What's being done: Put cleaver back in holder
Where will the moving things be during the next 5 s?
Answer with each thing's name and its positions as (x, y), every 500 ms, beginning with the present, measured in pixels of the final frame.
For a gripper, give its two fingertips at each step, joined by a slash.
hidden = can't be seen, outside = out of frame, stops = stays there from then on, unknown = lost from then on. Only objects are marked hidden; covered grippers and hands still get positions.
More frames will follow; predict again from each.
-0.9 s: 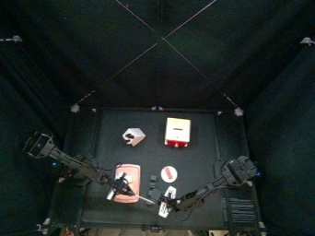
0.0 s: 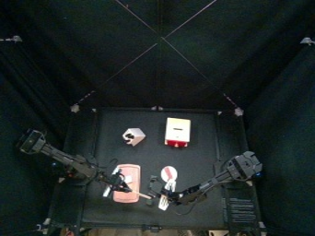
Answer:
toy cleaver with black handle: (138, 193) (133, 174) (128, 156) (119, 141) (115, 137) (116, 136) (118, 135) stops
robot's left gripper: (128, 187)/(126, 191) (122, 171)/(121, 175) (118, 155)/(119, 158) (108, 141)/(110, 144) (107, 138)/(110, 141) (109, 138)/(112, 140) (112, 137)/(114, 139) stops
robot's right gripper: (155, 193)/(158, 187) (152, 172)/(156, 167) (151, 155)/(153, 151) (150, 136)/(154, 132) (151, 133)/(154, 129) (152, 131)/(155, 127) (149, 131)/(152, 127) (144, 131)/(148, 127) (142, 131)/(145, 127) stops

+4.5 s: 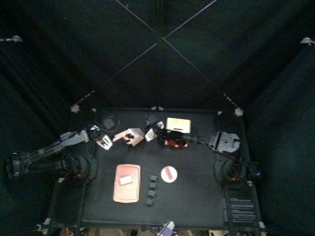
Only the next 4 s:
toy cleaver with black handle: (119, 136) (120, 136) (121, 135) (122, 135) (126, 134) (130, 134) stops
robot's left gripper: (112, 138)/(115, 141) (113, 138)/(115, 141) (114, 137)/(116, 140) (115, 136)/(118, 139) (117, 136)/(119, 139) (121, 134)/(123, 137) (121, 130)/(128, 137) (120, 129)/(127, 137) (120, 136)/(125, 144)
robot's right gripper: (141, 131)/(144, 128) (140, 131)/(143, 128) (139, 131)/(142, 128) (137, 132)/(140, 129) (137, 133)/(140, 129) (136, 133)/(140, 130) (136, 134)/(139, 131) (139, 136)/(142, 133) (145, 140)/(148, 136)

